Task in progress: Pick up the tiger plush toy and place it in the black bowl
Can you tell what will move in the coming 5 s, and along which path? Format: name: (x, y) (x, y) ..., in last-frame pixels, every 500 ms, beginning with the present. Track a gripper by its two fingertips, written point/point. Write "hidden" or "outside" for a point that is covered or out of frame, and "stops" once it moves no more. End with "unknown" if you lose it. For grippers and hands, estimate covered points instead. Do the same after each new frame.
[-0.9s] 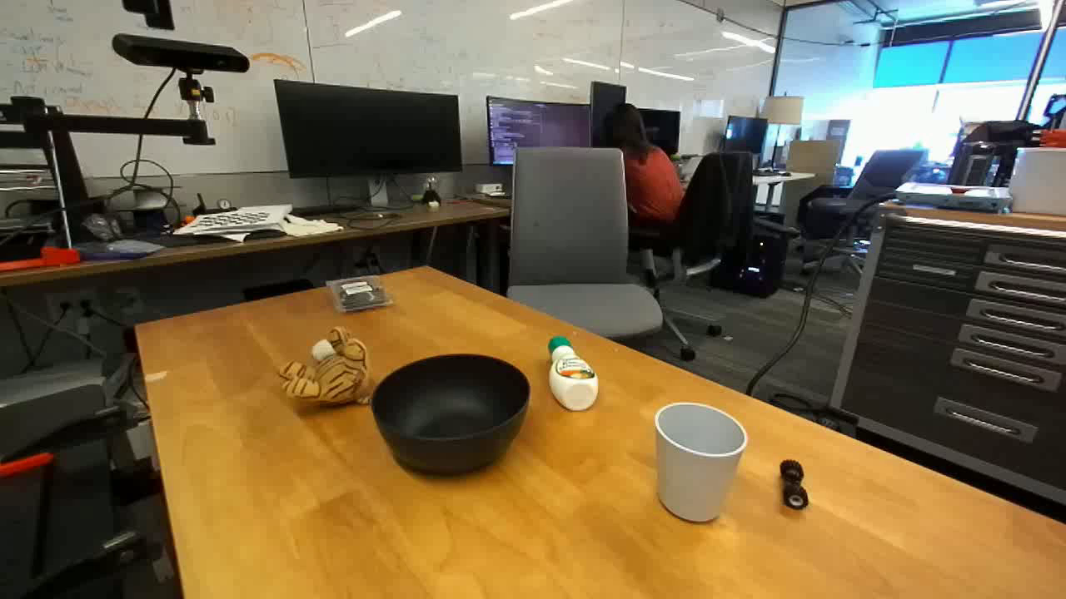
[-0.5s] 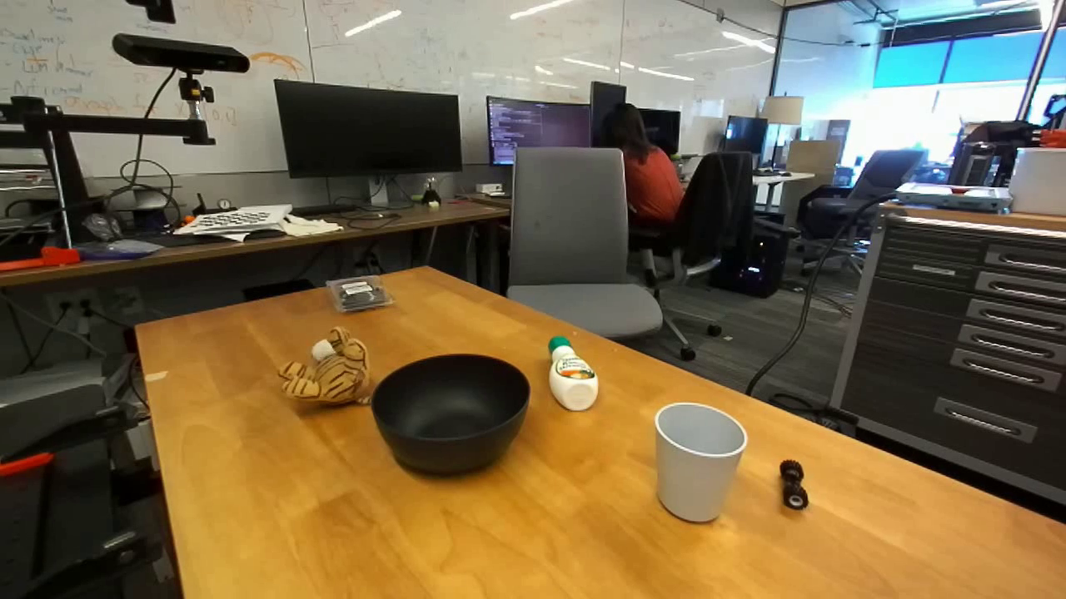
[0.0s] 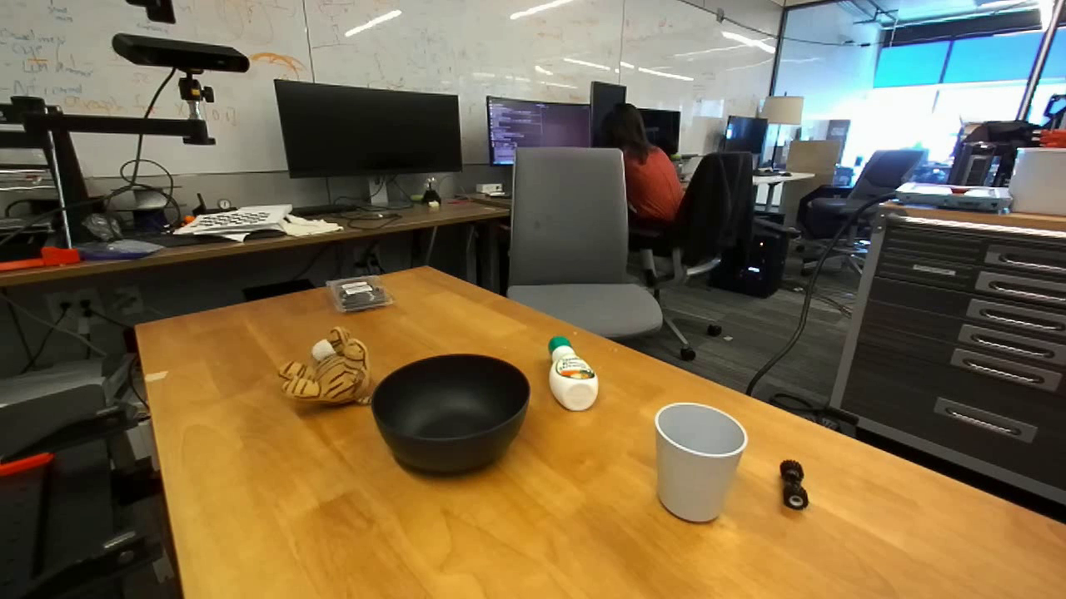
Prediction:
gripper: (145, 3)/(163, 20) (145, 3)/(163, 20) (165, 16)/(185, 30) (208, 75)/(228, 81) (228, 182)/(250, 180) (253, 255)/(274, 243) (293, 285)/(310, 266) (308, 315)/(324, 294) (324, 329)/(341, 307) (344, 342)/(357, 325) (350, 348)/(353, 344)

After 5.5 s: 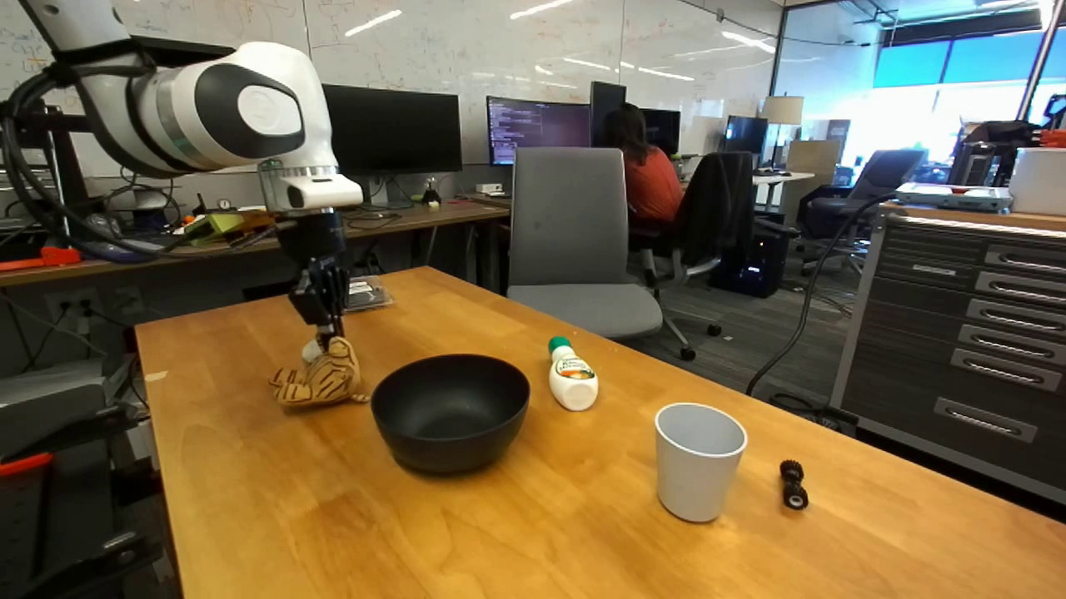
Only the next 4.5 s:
tiger plush toy: (320, 376) (344, 319) (374, 290) (413, 305) (443, 325) (448, 360) (453, 394) (452, 408) stops
gripper: (334, 347)/(337, 344) (346, 296)/(349, 294) (391, 238)/(393, 236) (437, 252)/(441, 250) (461, 292)/(466, 289) (455, 326)/(460, 324) (446, 343)/(457, 339) (437, 334)/(475, 318) (418, 265)/(452, 250) (343, 213)/(362, 204)

